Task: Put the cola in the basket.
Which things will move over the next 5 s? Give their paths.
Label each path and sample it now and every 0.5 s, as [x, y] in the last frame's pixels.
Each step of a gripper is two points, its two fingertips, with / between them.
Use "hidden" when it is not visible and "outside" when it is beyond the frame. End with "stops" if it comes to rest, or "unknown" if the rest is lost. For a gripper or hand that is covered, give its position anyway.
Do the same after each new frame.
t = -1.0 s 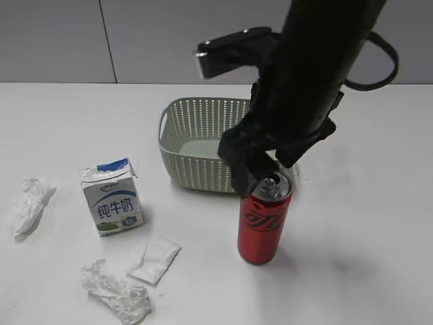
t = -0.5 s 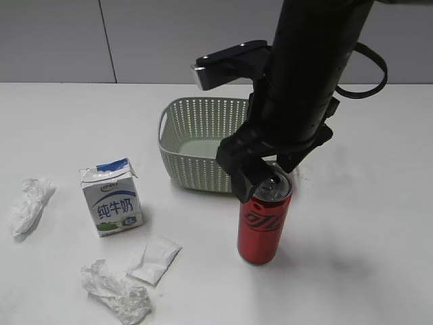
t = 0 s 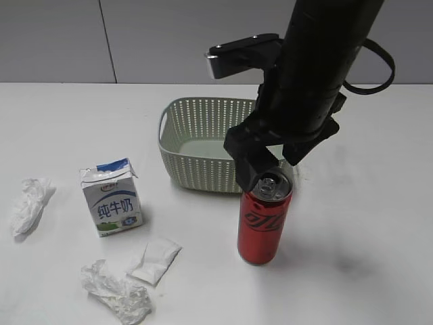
red cola can: [263, 217] [263, 217] [264, 215] [264, 185] [257, 79] [246, 78] [243, 113] [235, 127] [229, 125] stops
robot's right gripper: [248, 182]/[289, 159] [248, 206]/[287, 183] [253, 214]/[286, 194] [253, 193]/[286, 174] [243, 63]/[280, 46] [237, 64]/[267, 49] [239, 123]/[263, 107] [231, 129]/[259, 112] [224, 119]/[258, 101] [301, 59]/[338, 50] [419, 72]/outside

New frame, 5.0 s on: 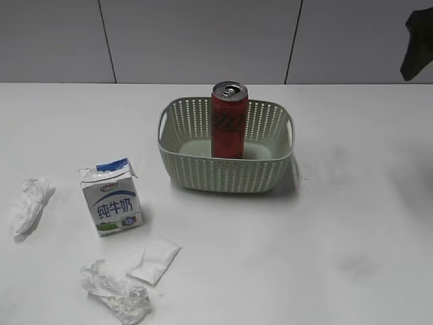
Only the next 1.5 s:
robot's right gripper: [419, 72]/outside outside outside outside

